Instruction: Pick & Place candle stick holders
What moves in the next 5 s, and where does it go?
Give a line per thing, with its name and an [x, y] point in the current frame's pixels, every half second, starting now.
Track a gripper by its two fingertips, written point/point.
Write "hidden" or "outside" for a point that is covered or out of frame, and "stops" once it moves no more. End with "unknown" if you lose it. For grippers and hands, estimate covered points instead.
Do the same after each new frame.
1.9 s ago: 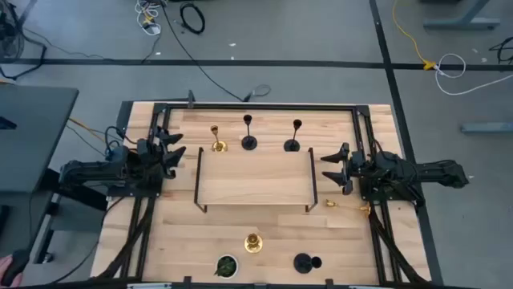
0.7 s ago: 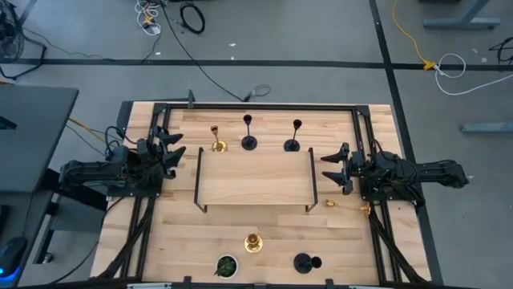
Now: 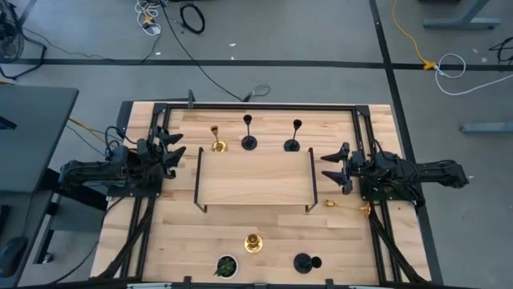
robot's right gripper: [320, 171]/[320, 158] [323, 167]/[323, 153] [338, 126]/[348, 117] [339, 106]/[350, 99] [319, 117]/[324, 109] [312, 122]/[316, 114] [302, 133]/[307, 124] [295, 136]/[299, 126] [295, 133]/[300, 123] [292, 129]/[297, 119] [292, 129]/[294, 124]

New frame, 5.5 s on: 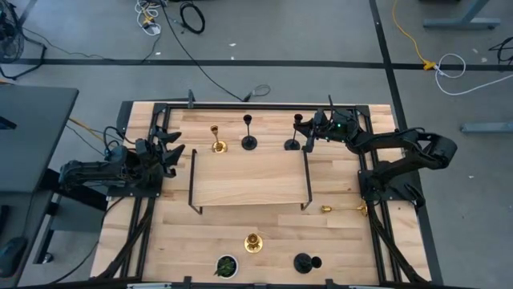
black candlestick holder: [294, 135] [291, 133] [285, 137] [280, 141] [264, 149] [256, 154] [253, 157] stops
robot's right gripper: [293, 127]/[293, 126] [294, 116]/[294, 116] [298, 108]/[298, 108] [288, 125]/[288, 125] [262, 141]/[262, 141] [251, 149]/[251, 149] [250, 149]/[250, 149] [247, 150]/[247, 150] stops

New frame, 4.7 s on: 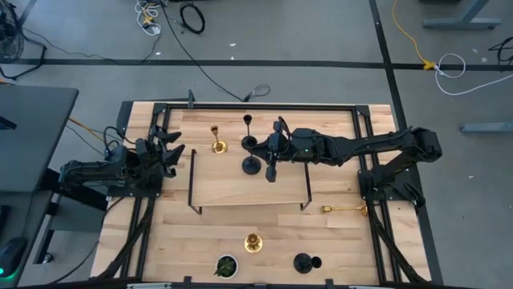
robot's right gripper: [248, 151]/[248, 149] [247, 154]/[249, 145] [252, 156]/[256, 139] [269, 139]/[276, 124] [273, 121]/[280, 110] [273, 121]/[279, 109] [258, 126]/[263, 115] [250, 130]/[254, 119] [248, 131]/[251, 120] stops

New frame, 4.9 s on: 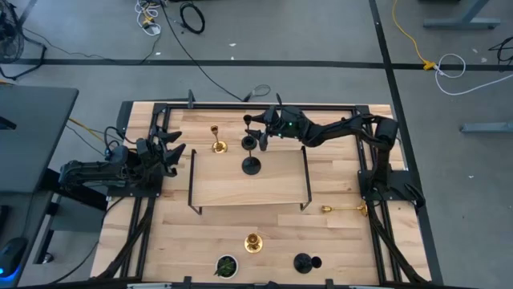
black candlestick holder: [248, 134] [248, 134] [248, 134] [248, 134] [249, 133] [249, 133] [249, 132] [253, 124] [263, 114] [279, 118] [283, 138]
robot's right gripper: [245, 130]/[249, 120] [245, 131]/[249, 121] [244, 129]/[249, 118] [240, 129]/[245, 118] [241, 127]/[244, 120] [243, 123]/[244, 122] [244, 122]/[245, 122] [247, 115]/[247, 114] [260, 99]/[260, 98] [275, 109]/[275, 108] [275, 133]/[275, 132]

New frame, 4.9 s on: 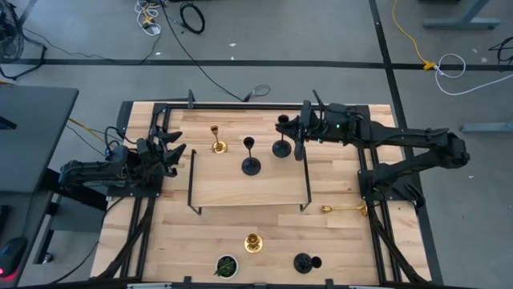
black candlestick holder: [282, 137] [285, 143] [288, 149] [291, 154] stops
robot's left gripper: [183, 133]/[186, 144] [183, 133]/[186, 144] [183, 133]/[186, 144] [183, 133]/[186, 144] [183, 133]/[186, 144] [183, 133]/[186, 144] [183, 133]/[186, 144] [183, 133]/[186, 144] [184, 133]/[188, 144] [178, 121]/[185, 128] [183, 111]/[191, 118]
robot's right gripper: [275, 129]/[275, 128] [278, 142]/[278, 141] [288, 142]/[288, 141] [287, 145]/[287, 143] [283, 146]/[283, 145] [282, 148]/[284, 144] [282, 149]/[284, 142] [282, 151]/[284, 138] stops

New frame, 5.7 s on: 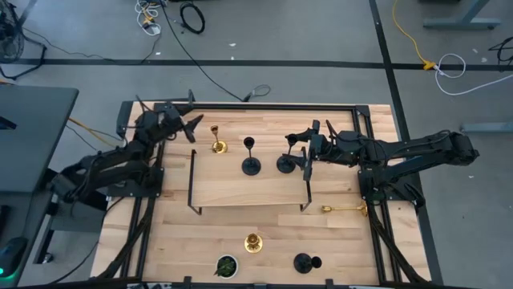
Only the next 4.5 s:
gold candlestick holder: [218, 140] [218, 140] [218, 141] [218, 141] [218, 141] [218, 141] [217, 140] [214, 131] [211, 120] [202, 115]
robot's left gripper: [198, 107]/[204, 115] [207, 117]/[211, 126] [210, 124]/[213, 133] [211, 128]/[213, 137] [213, 125]/[214, 134] [221, 128]/[221, 136] [224, 133]/[224, 134] [222, 127]/[222, 127] [216, 112]/[216, 112] [209, 107]/[209, 107]

